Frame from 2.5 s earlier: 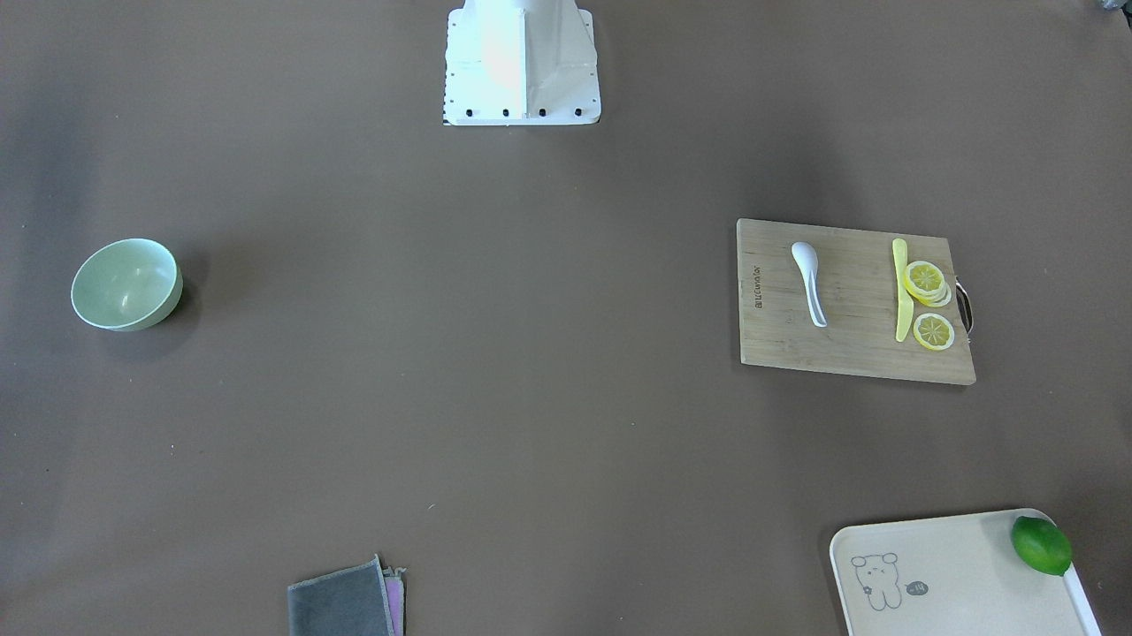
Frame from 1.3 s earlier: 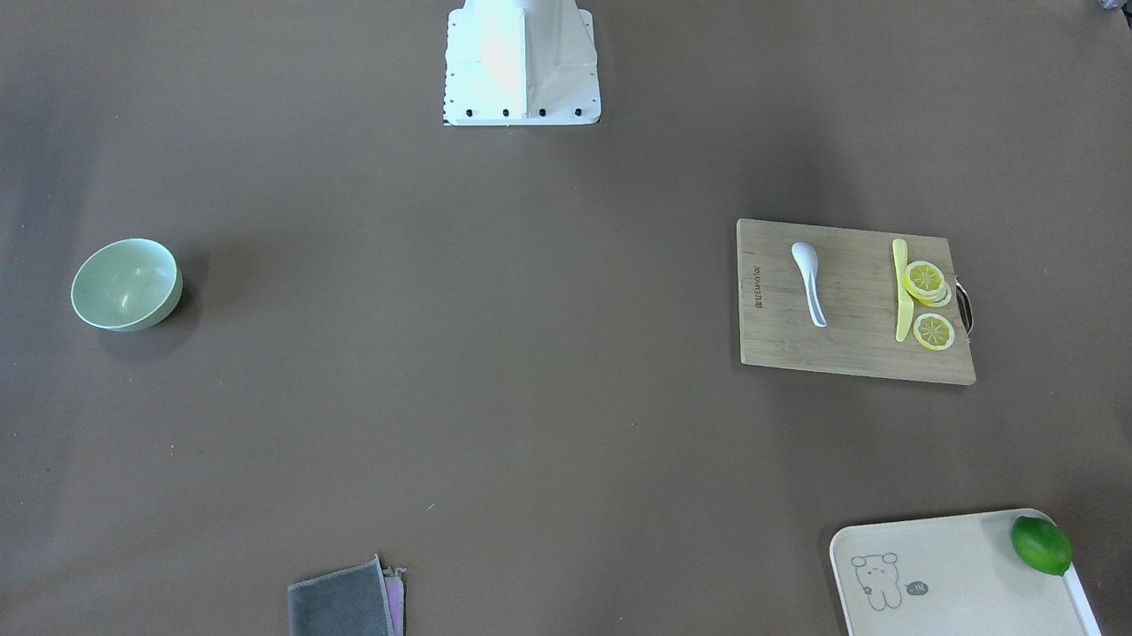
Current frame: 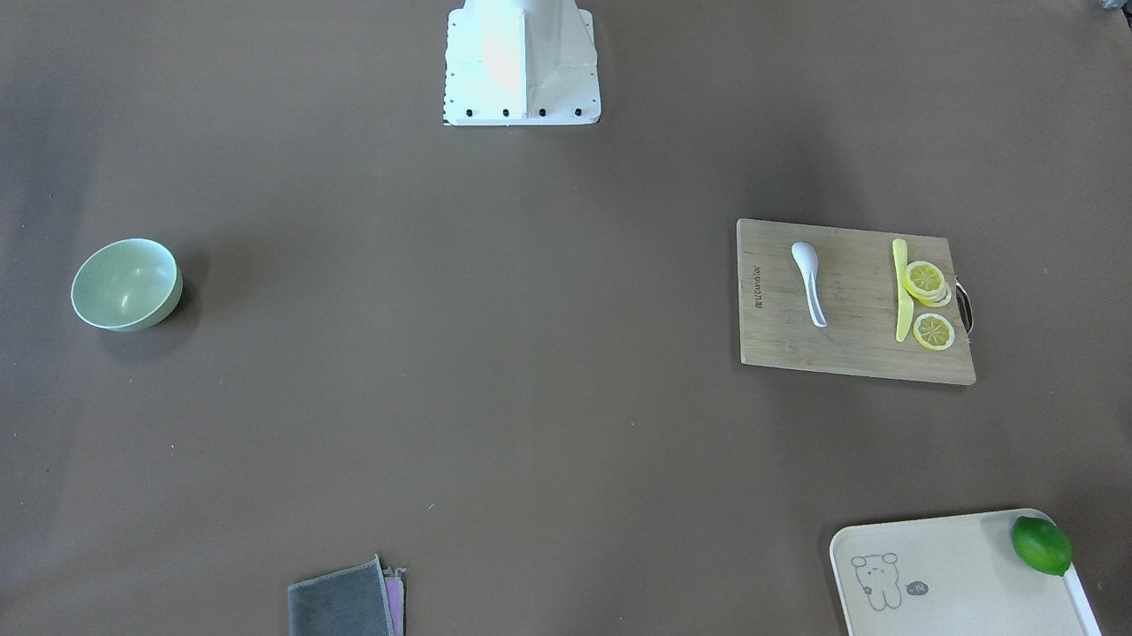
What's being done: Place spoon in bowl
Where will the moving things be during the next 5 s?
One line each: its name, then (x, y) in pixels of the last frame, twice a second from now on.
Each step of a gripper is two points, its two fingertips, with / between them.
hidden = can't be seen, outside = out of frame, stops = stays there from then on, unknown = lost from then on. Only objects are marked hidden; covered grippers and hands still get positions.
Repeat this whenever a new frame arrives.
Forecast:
light green bowl: (126, 284) (126, 284) (126, 284) (126, 284) (126, 284) (126, 284) (126, 284) (161, 291) (218, 299) (362, 304) (425, 313)
robot's left gripper: outside outside outside outside/(1065, 280) (1095, 330)/(1022, 309) (1078, 332)/(1007, 311) (1072, 332)/(1001, 311) (1070, 332)/(999, 311) (1070, 332)/(999, 310) (1067, 333)/(996, 311) (1022, 334)/(955, 313)
robot's right gripper: outside outside outside outside (35, 297)/outside (104, 307)/(40, 322) (117, 302)/(56, 316) (114, 305)/(103, 307) (184, 304)/(182, 304) (362, 306)/(359, 306) (468, 321)/(465, 321)

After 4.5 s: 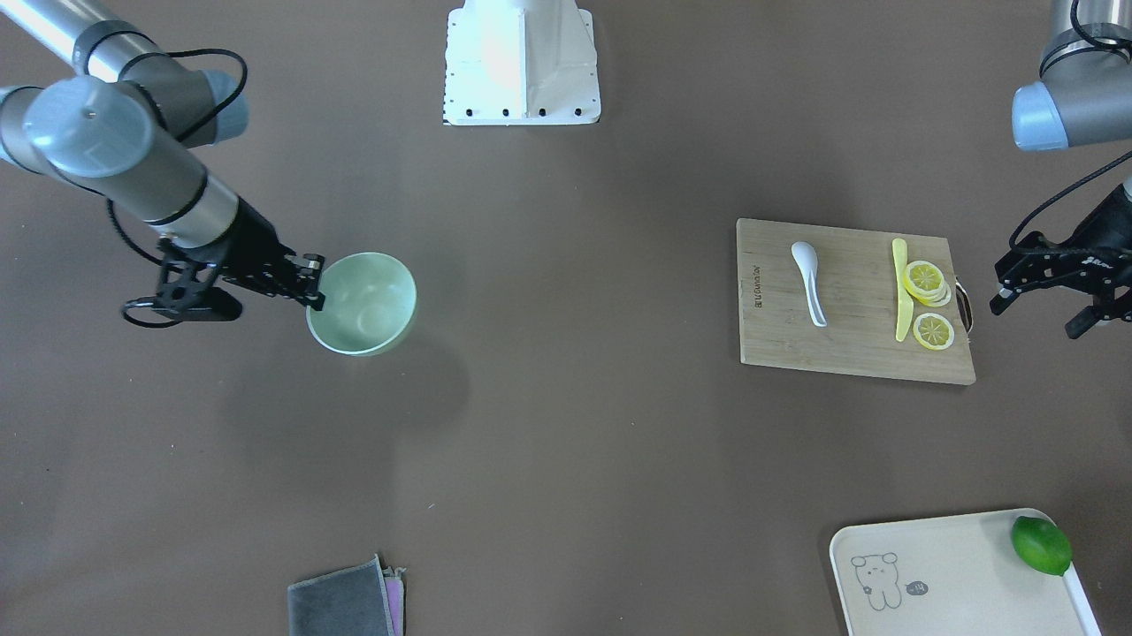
light green bowl: (361, 304) (424, 313) (488, 322) (539, 329) stops
white spoon: (808, 281) (808, 281) (808, 281) (808, 281) (808, 281) (808, 281) (808, 280) (807, 280) (805, 278) (795, 269) (699, 279)
robot's left gripper: (1067, 333)/(996, 311) (1024, 334)/(957, 313) (884, 322)/(826, 306) (847, 295)/(787, 287) (839, 280)/(780, 275) (834, 266)/(777, 261) (841, 263)/(784, 256) (828, 268)/(792, 264) (809, 268)/(790, 265) (810, 255)/(790, 251) (716, 264)/(695, 259)
robot's right gripper: (359, 306)/(356, 306) (468, 321)/(464, 321) (493, 319)/(490, 319) (515, 315)/(480, 311) (477, 301)/(411, 302) (396, 313)/(328, 318) (309, 315)/(240, 320) (192, 294)/(122, 301) (88, 289)/(17, 297) (59, 272)/outside outside

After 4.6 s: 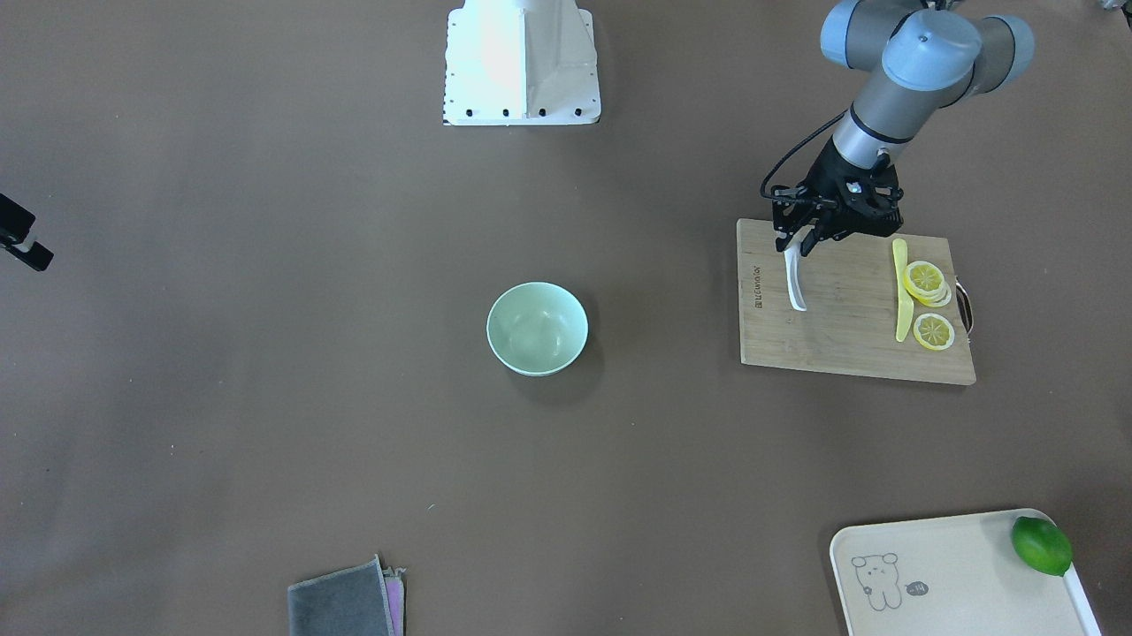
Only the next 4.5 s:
white spoon: (792, 267) (666, 283) (594, 304) (559, 329) (525, 352) stops
robot's left gripper: (800, 253)/(780, 249) (673, 269)/(652, 264) (590, 284)/(568, 280) (550, 306)/(528, 302) (580, 309)/(517, 298) (654, 293)/(589, 277) (905, 301)/(829, 278) outside/(1082, 253) outside outside
robot's right gripper: (44, 264)/outside outside outside outside outside outside outside outside outside outside

